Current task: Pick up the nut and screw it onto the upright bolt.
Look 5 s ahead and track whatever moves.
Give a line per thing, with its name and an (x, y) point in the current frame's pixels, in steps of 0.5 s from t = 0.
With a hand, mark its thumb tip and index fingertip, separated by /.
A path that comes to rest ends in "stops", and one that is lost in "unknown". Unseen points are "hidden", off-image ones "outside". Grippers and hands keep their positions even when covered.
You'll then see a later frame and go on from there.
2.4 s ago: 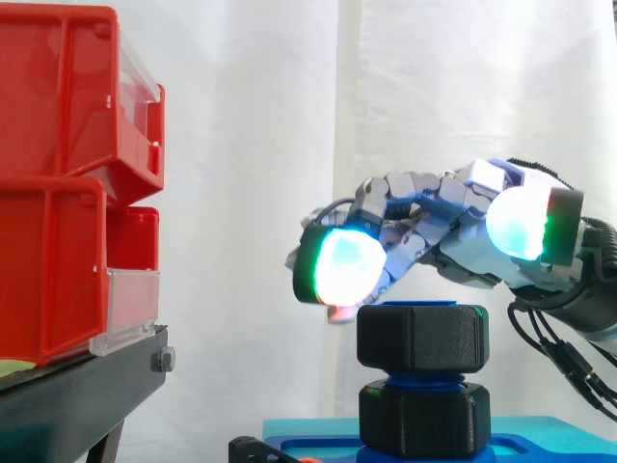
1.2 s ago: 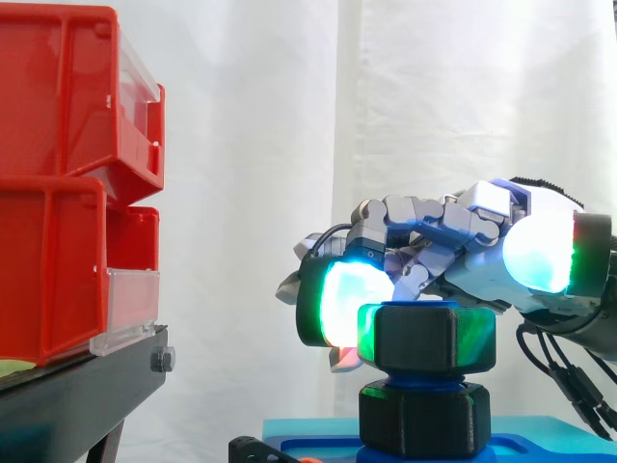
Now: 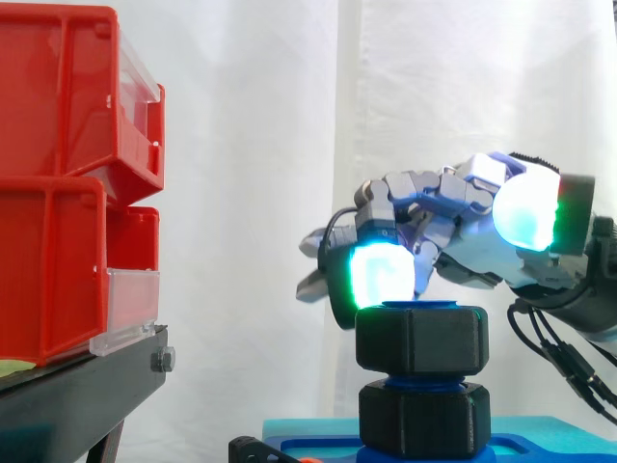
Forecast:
robot hand with glowing fingertips: (522, 210)/(390, 316) (511, 183)/(366, 285) (514, 181)/(345, 276) (516, 178)/(324, 268) (519, 187)/(316, 275) (521, 213)/(328, 303) (523, 239)/(340, 331) (515, 224)/(368, 323) (520, 226)/(349, 323) (536, 249)/(330, 346) (530, 244)/(363, 348)

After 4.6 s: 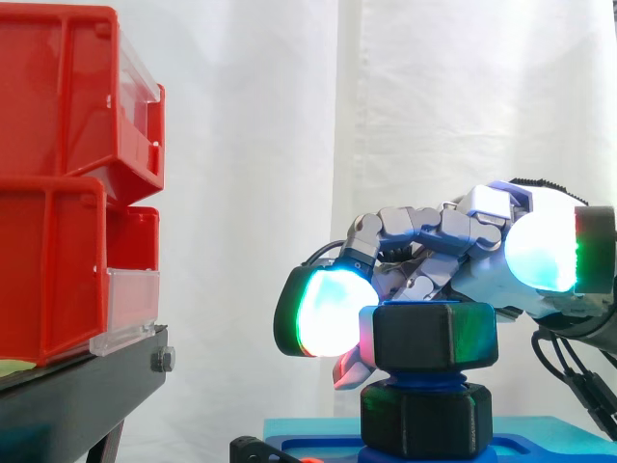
black hexagonal nut: (428, 337) (429, 338) (422, 344) (422, 344) (422, 344) (422, 344) (428, 342) (429, 343) (428, 346) (424, 349) (423, 350)
robot hand with glowing fingertips: (537, 251)/(332, 348) (528, 242)/(371, 348) (520, 240)/(408, 358) (509, 199)/(352, 291) (518, 202)/(320, 287) (537, 233)/(322, 331) (542, 244)/(333, 343) (534, 243)/(356, 346) (524, 240)/(391, 353) (522, 225)/(402, 335) (524, 208)/(354, 306)

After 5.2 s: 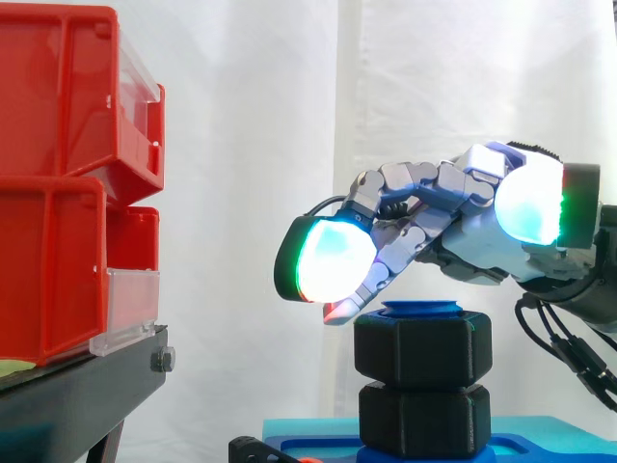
robot hand with glowing fingertips: (524, 202)/(333, 295) (544, 230)/(325, 334) (536, 238)/(338, 340) (528, 246)/(351, 345) (522, 247)/(371, 350) (518, 241)/(399, 355) (518, 188)/(356, 299) (536, 193)/(315, 298) (551, 224)/(319, 338) (545, 232)/(328, 341) (537, 235)/(352, 342)

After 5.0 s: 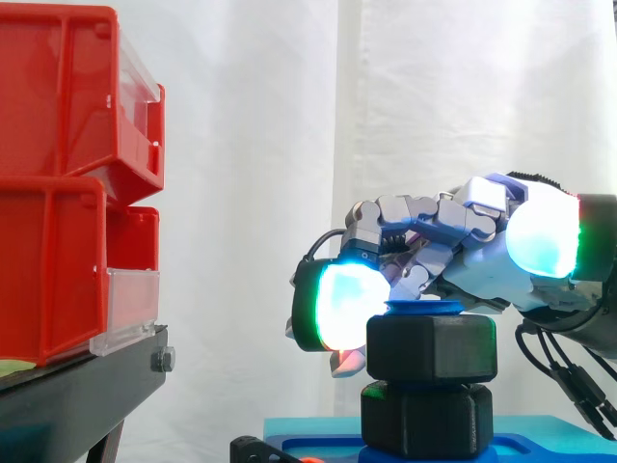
robot hand with glowing fingertips: (537, 235)/(354, 342) (529, 242)/(395, 356) (524, 224)/(391, 332) (525, 209)/(364, 306) (536, 209)/(327, 301) (545, 219)/(332, 322) (545, 221)/(348, 328) (538, 223)/(366, 327) (531, 229)/(377, 330) (526, 229)/(388, 329) (521, 226)/(399, 326)

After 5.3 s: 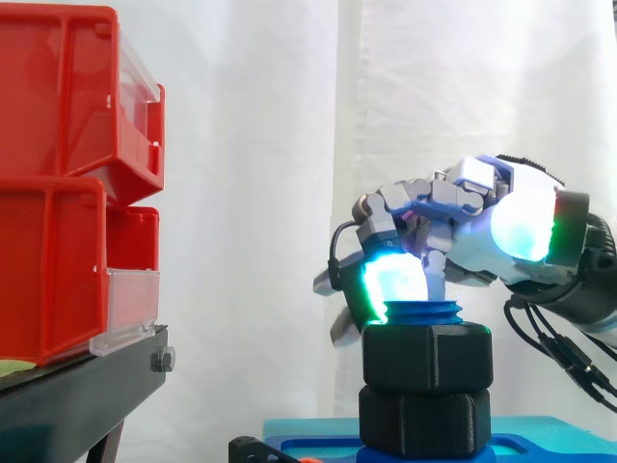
robot hand with glowing fingertips: (519, 225)/(406, 324) (532, 251)/(374, 307) (544, 278)/(342, 290) (544, 272)/(322, 292) (535, 246)/(312, 307) (526, 226)/(305, 323) (523, 233)/(313, 342) (524, 234)/(336, 352) (519, 235)/(361, 354) (513, 235)/(375, 353) (523, 234)/(347, 352)

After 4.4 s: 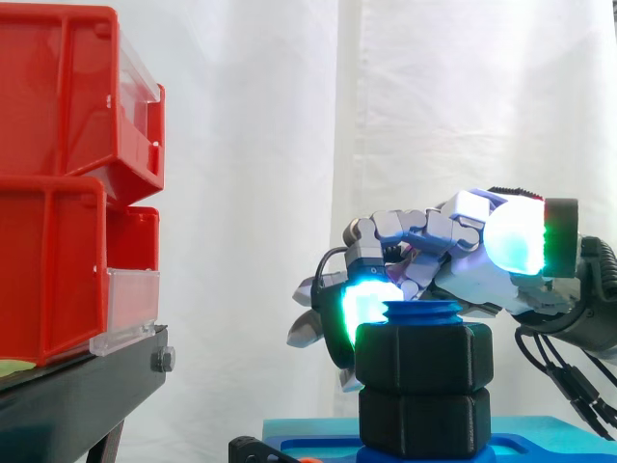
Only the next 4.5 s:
robot hand with glowing fingertips: (511, 235)/(381, 353) (521, 234)/(352, 352) (530, 233)/(324, 351) (534, 239)/(315, 363) (538, 243)/(333, 375) (528, 242)/(358, 375) (515, 244)/(380, 372) (512, 252)/(388, 373) (519, 242)/(370, 355) (531, 224)/(335, 322)

